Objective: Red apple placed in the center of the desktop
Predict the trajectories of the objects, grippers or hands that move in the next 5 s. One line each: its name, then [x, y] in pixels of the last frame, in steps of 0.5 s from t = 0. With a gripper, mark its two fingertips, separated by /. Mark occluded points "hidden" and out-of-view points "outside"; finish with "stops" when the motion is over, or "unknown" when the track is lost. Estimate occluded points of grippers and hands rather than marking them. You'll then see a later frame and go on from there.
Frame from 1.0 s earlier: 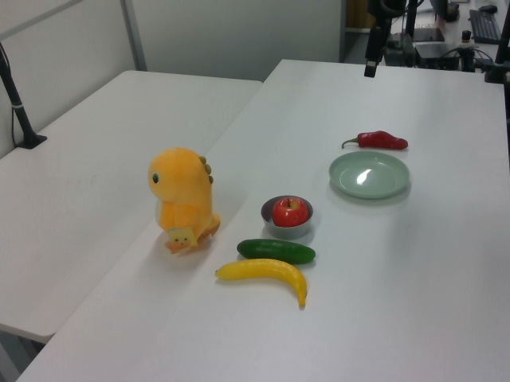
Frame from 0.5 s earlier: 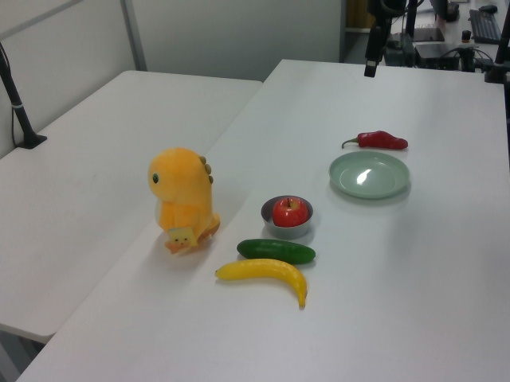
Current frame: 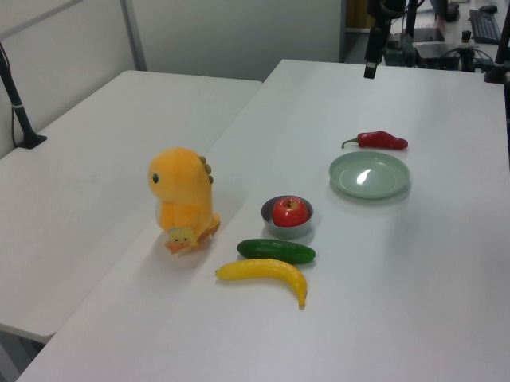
red apple: [290, 214] [290, 214] [290, 214] [290, 214] [290, 214] [290, 214] [290, 214] [290, 214] [289, 213] [294, 184] [321, 134]
gripper: [376, 64]/[369, 79] [367, 87]/[361, 103] [324, 121]/[317, 138] [299, 159]/[292, 178] [288, 186]/[283, 207] [286, 195]/[282, 218] [286, 195]/[283, 218] [287, 203]/[284, 223] [286, 202]/[283, 221] [290, 175]/[287, 193] [318, 125]/[313, 141]

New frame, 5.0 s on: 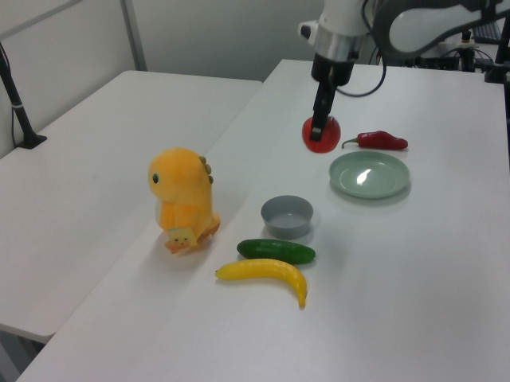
red apple: [321, 134] [328, 120] [321, 122] [309, 141] [305, 154] stops
gripper: [317, 125]/[313, 142] [329, 109]/[322, 125] [319, 113]/[314, 128] [307, 132]/[301, 146] [306, 146]/[299, 160] [307, 144]/[298, 161] [305, 124]/[296, 141] [341, 85]/[329, 99] [386, 59]/[369, 70] [413, 51]/[396, 63] [393, 53]/[383, 65]

